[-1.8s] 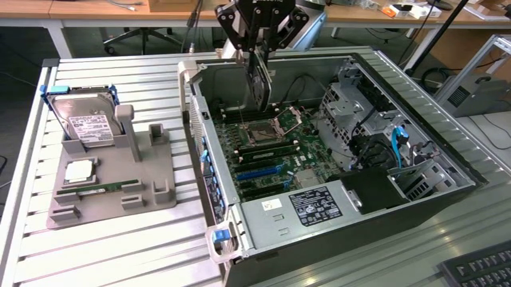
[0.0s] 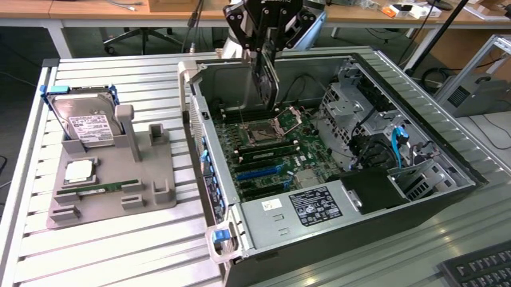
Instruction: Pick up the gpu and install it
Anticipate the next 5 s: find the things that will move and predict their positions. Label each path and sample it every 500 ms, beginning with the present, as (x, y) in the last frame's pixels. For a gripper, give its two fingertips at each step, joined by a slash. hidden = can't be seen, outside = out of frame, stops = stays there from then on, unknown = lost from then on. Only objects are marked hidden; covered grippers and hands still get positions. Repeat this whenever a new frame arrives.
graphics card: (265, 75) (267, 75) (268, 75) (270, 74) (271, 74) (272, 74) (273, 74) (273, 74) stops
gripper: (267, 67)/(257, 67) (269, 67)/(259, 67) (270, 67)/(260, 67) (271, 67)/(261, 67) (272, 66)/(262, 67) (273, 66)/(263, 67) (274, 66)/(264, 67) (275, 66)/(265, 67) (277, 67)/(267, 67) stops

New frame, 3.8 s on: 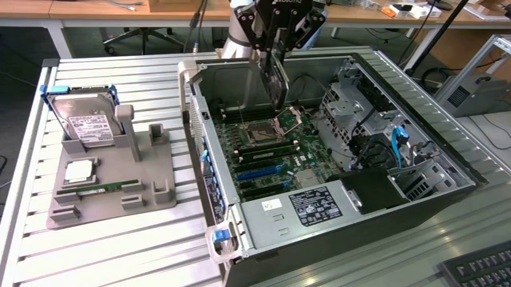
graphics card: (274, 74) (275, 76) (275, 77) (276, 78) (276, 80) (276, 81) (276, 82) (275, 83) (275, 85) stops
gripper: (276, 67)/(266, 67) (278, 67)/(268, 68) (278, 69)/(269, 69) (279, 71)/(269, 71) (278, 73)/(269, 73) (278, 74)/(269, 74) (278, 75)/(269, 75) (278, 76)/(268, 76) (278, 77)/(268, 77) stops

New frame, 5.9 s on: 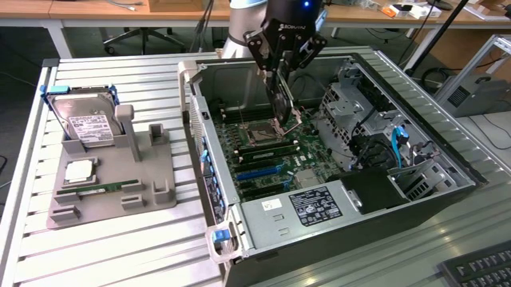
graphics card: (279, 92) (281, 93) (283, 94) (286, 95) (289, 96) stops
gripper: (281, 84)/(272, 84) (282, 86)/(273, 86) (286, 87)/(277, 88) (288, 88)/(279, 88) (292, 89)/(284, 89) stops

